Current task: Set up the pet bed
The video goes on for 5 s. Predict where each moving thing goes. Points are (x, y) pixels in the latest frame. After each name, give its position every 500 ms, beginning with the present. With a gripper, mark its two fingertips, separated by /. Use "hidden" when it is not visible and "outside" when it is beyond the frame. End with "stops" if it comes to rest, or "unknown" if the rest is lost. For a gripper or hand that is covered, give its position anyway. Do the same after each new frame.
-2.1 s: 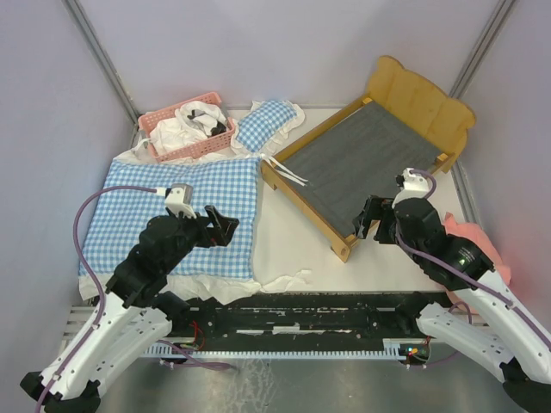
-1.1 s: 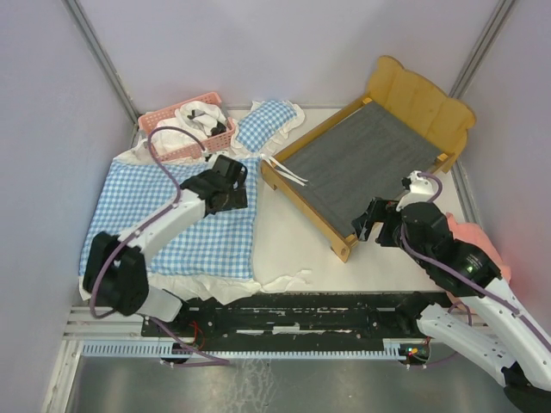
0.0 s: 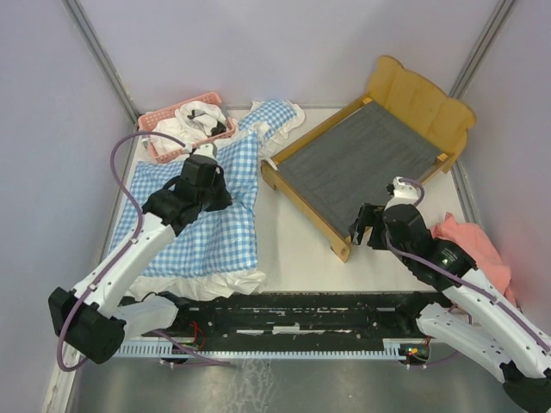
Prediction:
blue gingham mattress with white ruffle: (191, 220) (198, 215) (190, 209) (187, 202) (185, 198) (189, 200) (198, 204) (208, 208) (209, 209) (219, 212) (251, 219)
wooden pet bed frame: (368, 159) (368, 159) (368, 159) (365, 159) (353, 163) (342, 167) stops
robot's left gripper: (229, 197)/(229, 197) (218, 189)/(218, 189) (195, 176)/(195, 176) (179, 173)/(179, 173) (178, 169)/(178, 169) (181, 171)/(181, 171) (200, 171)/(200, 171) (218, 169)/(218, 169) (220, 170)/(220, 170) (215, 170)/(228, 167) (207, 171)/(231, 168)
robot's right gripper: (350, 228)/(377, 229) (327, 233)/(347, 227) (318, 232)/(329, 227) (312, 219)/(317, 216) (293, 214)/(294, 213) (265, 216)/(276, 211) (293, 202)/(315, 189) (257, 229)/(277, 218) (255, 233)/(275, 222) (284, 221)/(284, 221) (346, 183)/(346, 183)

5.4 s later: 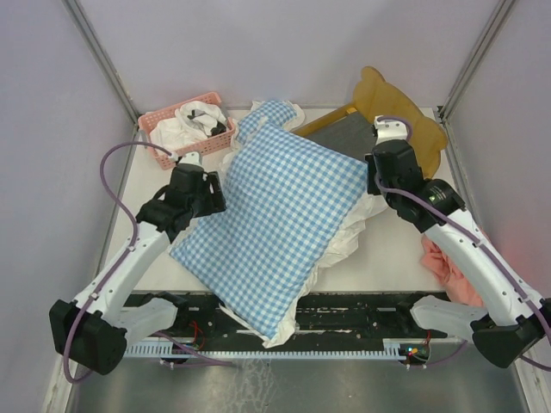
blue gingham mattress with white ruffle: (275, 225) (282, 227) (281, 227) (277, 231) (282, 207) (287, 180) (296, 179) (301, 186) (305, 186) stops
robot's left gripper: (201, 204)/(223, 200) (213, 185)/(234, 181) (238, 133)/(257, 131) (264, 151)/(264, 151) (256, 116)/(256, 116) (268, 83)/(268, 83) (289, 65)/(289, 65) (244, 108)/(262, 102) (218, 182)/(236, 176) (224, 202)/(240, 195) (223, 205)/(238, 198)
robot's right gripper: (375, 173)/(375, 173) (384, 179)/(384, 179) (379, 180)/(379, 180) (374, 187)/(374, 187) (388, 181)/(388, 181) (397, 161)/(397, 161) (417, 145)/(417, 145) (416, 152)/(416, 152) stops

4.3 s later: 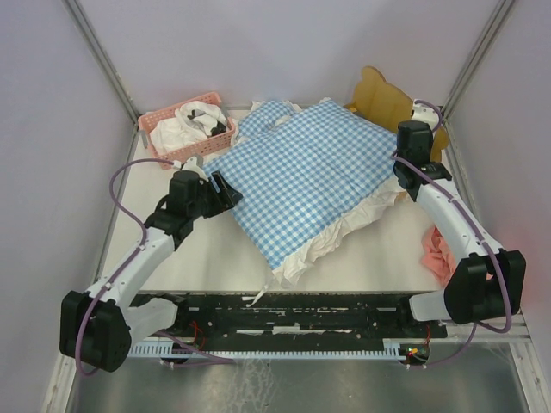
blue gingham mattress with white ruffle: (307, 187) (307, 187) (307, 186) (311, 181) (320, 176) stops
robot's left gripper: (224, 202)/(241, 195) (223, 202)/(239, 195) (230, 211)/(238, 206) (243, 197)/(243, 197) (256, 187)/(256, 187) (259, 185)/(259, 185) (258, 185)/(258, 185) (245, 186)/(255, 180) (250, 198)/(260, 193) (264, 206)/(272, 202) (252, 199)/(260, 195)
robot's right gripper: (417, 153)/(417, 153) (418, 152)/(418, 152) (418, 153)/(418, 153) (424, 145)/(424, 145) (438, 142)/(438, 142) (439, 143)/(439, 143) (434, 142)/(434, 142) (432, 136)/(449, 143) (420, 163)/(437, 172) (395, 173)/(412, 180) (384, 176)/(402, 181)

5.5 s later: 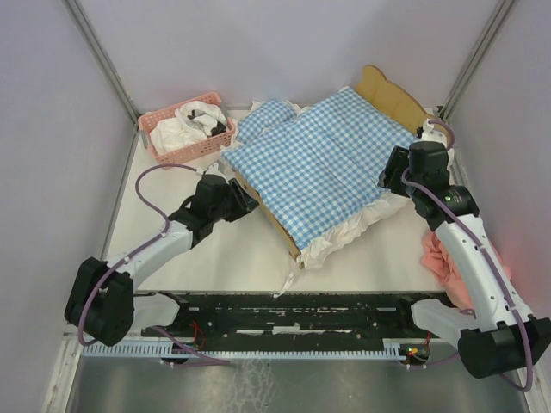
blue gingham mattress with white ruffle: (324, 174) (324, 174) (322, 174) (314, 177) (306, 179) (303, 179) (303, 179) (303, 178) (304, 174) (306, 168) (306, 168)
wooden pet bed frame: (341, 167) (341, 167) (340, 168) (326, 172) (315, 174) stops
robot's left gripper: (248, 207)/(257, 203) (258, 206)/(267, 202) (263, 204)/(267, 201) (243, 202)/(243, 202) (224, 197)/(224, 197) (215, 200)/(233, 194) (222, 224)/(235, 219) (227, 228)/(237, 224) (232, 229)/(239, 228) (248, 233)/(254, 235) (264, 227)/(272, 230)
robot's right gripper: (382, 175)/(400, 181) (381, 180)/(400, 186) (379, 186)/(397, 191) (352, 222)/(369, 223) (314, 235)/(331, 229) (276, 236)/(291, 222) (257, 262)/(264, 240) (264, 249)/(264, 248) (273, 215)/(273, 215) (276, 197)/(276, 197) (278, 195)/(278, 195)

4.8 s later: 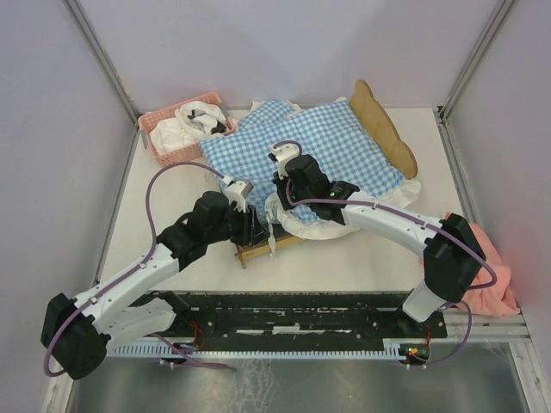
robot's left gripper: (261, 231)/(269, 234) (270, 223)/(271, 224) (267, 226)/(267, 226) (263, 208)/(263, 208) (263, 213)/(263, 213) (262, 212)/(262, 212) (263, 213)/(263, 213) (258, 209)/(258, 209) (264, 194)/(264, 194) stops
robot's right gripper: (279, 194)/(279, 194) (279, 192)/(279, 192) (281, 189)/(281, 189) (283, 189)/(283, 189) (284, 187)/(284, 187) (290, 181)/(290, 181) (294, 167)/(294, 167) (297, 182)/(307, 177) (295, 198)/(307, 194) (263, 224)/(276, 218) (260, 221)/(273, 216)

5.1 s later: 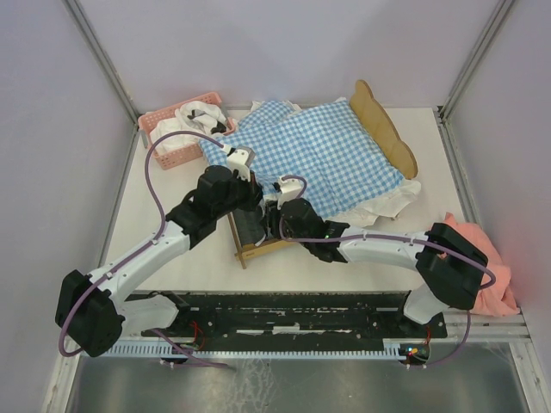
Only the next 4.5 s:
blue gingham mattress with white ruffle: (307, 164) (307, 163) (307, 161) (308, 161) (308, 161) (307, 163) (306, 165) (306, 167) (312, 166) (328, 166)
wooden pet bed frame: (312, 174) (312, 174) (312, 174) (312, 174) (312, 174) (312, 174) (312, 174) (312, 174) (319, 172) (335, 169)
robot's left gripper: (265, 191)/(265, 191) (263, 190)/(263, 190) (265, 205)/(265, 205) (268, 216)/(268, 216) (265, 221)/(265, 221) (265, 227)/(265, 227) (245, 226)/(254, 227) (226, 236)/(237, 233) (240, 229)/(240, 229) (252, 221)/(252, 221)
robot's right gripper: (261, 221)/(270, 217) (273, 219)/(273, 219) (302, 196)/(302, 196) (304, 189)/(304, 189) (303, 190)/(303, 190) (302, 192)/(302, 192) (298, 201)/(298, 201) (296, 214)/(296, 214) (305, 225)/(305, 225) (314, 227)/(314, 227)

